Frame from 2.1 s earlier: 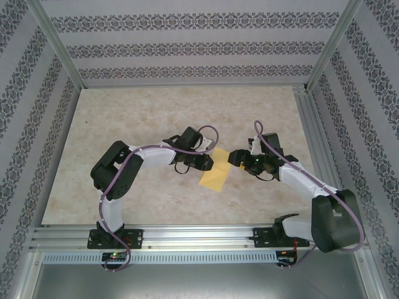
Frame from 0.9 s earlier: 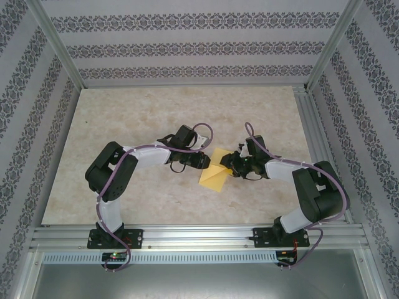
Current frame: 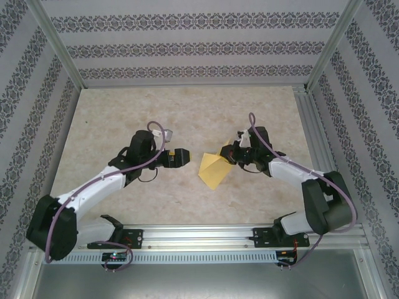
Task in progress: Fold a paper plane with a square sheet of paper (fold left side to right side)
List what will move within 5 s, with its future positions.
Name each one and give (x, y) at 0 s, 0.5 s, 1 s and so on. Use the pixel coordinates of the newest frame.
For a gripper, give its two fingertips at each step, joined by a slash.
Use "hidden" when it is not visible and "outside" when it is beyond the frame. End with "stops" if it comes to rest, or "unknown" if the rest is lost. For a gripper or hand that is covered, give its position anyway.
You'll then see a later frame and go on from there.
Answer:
yellow paper sheet: (218, 166) (211, 139) (205, 117) (204, 117) (195, 122) (194, 137) (195, 155) (196, 169) stops
robot's left gripper: (176, 156)/(190, 156) (180, 140)/(188, 137) (191, 132)/(192, 130) (191, 130)/(191, 130) (186, 134)/(186, 134) (178, 153)/(179, 153) (193, 166)/(193, 166) (204, 171)/(215, 177) (174, 160)/(187, 158) (177, 166)/(189, 161) (178, 169)/(191, 164)
robot's right gripper: (218, 155)/(218, 155) (219, 120)/(219, 120) (209, 120)/(209, 120) (208, 120)/(209, 120) (222, 120)/(224, 122) (247, 136)/(254, 140) (269, 148)/(276, 154) (265, 151)/(271, 156) (218, 156)/(224, 159) (200, 156)/(207, 159) (202, 159)/(209, 161)

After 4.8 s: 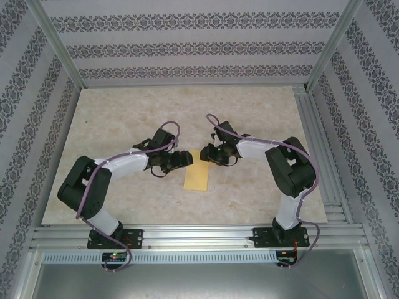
robot's left gripper: (178, 168)/(191, 163) (181, 171)/(191, 166) (186, 171)/(192, 168) (187, 171)/(192, 168) (188, 168)/(191, 167) (189, 168)/(190, 167) (190, 168)/(191, 168) (190, 168)/(191, 168) (190, 168)/(191, 168) (180, 167)/(189, 163) (193, 155)/(196, 153)
robot's right gripper: (201, 159)/(208, 162) (202, 159)/(209, 161) (202, 159)/(208, 161) (202, 159)/(208, 161) (202, 159)/(208, 161) (205, 152)/(214, 153) (201, 191)/(211, 181) (187, 195)/(194, 183) (192, 188)/(192, 188) stops

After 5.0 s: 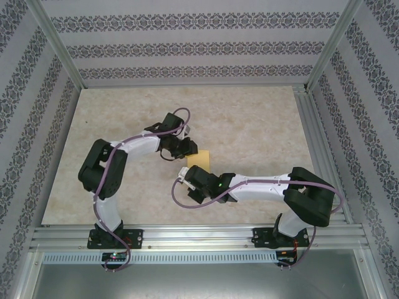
robot's left gripper: (193, 155)/(197, 153) (197, 162)/(200, 161) stops
robot's right gripper: (191, 188)/(191, 188) (191, 187)/(191, 187) (200, 177)/(200, 177) (204, 175)/(204, 175) (206, 175)/(206, 175) (207, 175)/(207, 175) (209, 177)/(209, 177) (209, 177)/(209, 177) stops

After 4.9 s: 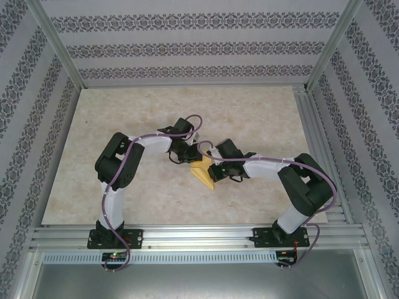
robot's left gripper: (200, 161)/(201, 161) (200, 161)/(201, 161) (200, 161)/(203, 160) (191, 151)/(196, 149) (197, 165)/(200, 164) (201, 170)/(204, 169) (198, 174)/(200, 173) stops
robot's right gripper: (210, 174)/(210, 174) (210, 175)/(210, 175) (210, 175)/(210, 175) (209, 174)/(209, 174) (209, 175)/(209, 175) (208, 175)/(208, 175) (208, 174)/(208, 174) (207, 174)/(207, 174) (208, 165)/(212, 165) (201, 183)/(203, 183) (203, 185)/(204, 186)

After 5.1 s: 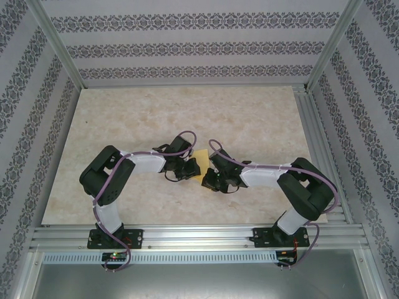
robot's left gripper: (197, 176)/(199, 175) (199, 176)/(201, 175) (200, 176)/(201, 175) (200, 176)/(201, 175) (199, 172)/(201, 171) (203, 181)/(203, 181) (205, 182)/(205, 182) (204, 182)/(205, 182) (200, 175)/(201, 175) (198, 173)/(199, 173) (194, 170)/(195, 169)
robot's right gripper: (203, 186)/(205, 187) (209, 190)/(210, 190) (213, 185)/(215, 187) (208, 186)/(210, 187) stops

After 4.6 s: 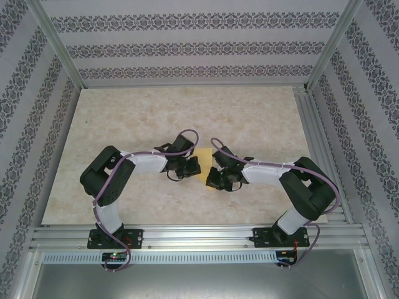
robot's left gripper: (197, 173)/(198, 172) (193, 169)/(194, 168) (187, 164)/(188, 163) (170, 152)/(176, 150) (176, 165)/(183, 160) (181, 171)/(189, 166) (187, 168)/(194, 164) (190, 167)/(196, 164) (194, 164)/(195, 163) stops
robot's right gripper: (208, 186)/(209, 187) (207, 185)/(208, 186) (207, 185)/(208, 186) (208, 177)/(213, 178) (204, 169)/(209, 170) (206, 172)/(211, 173) (207, 172)/(212, 173) (208, 172)/(212, 173) (209, 170)/(216, 170) (203, 176)/(212, 173) (202, 180)/(211, 176)

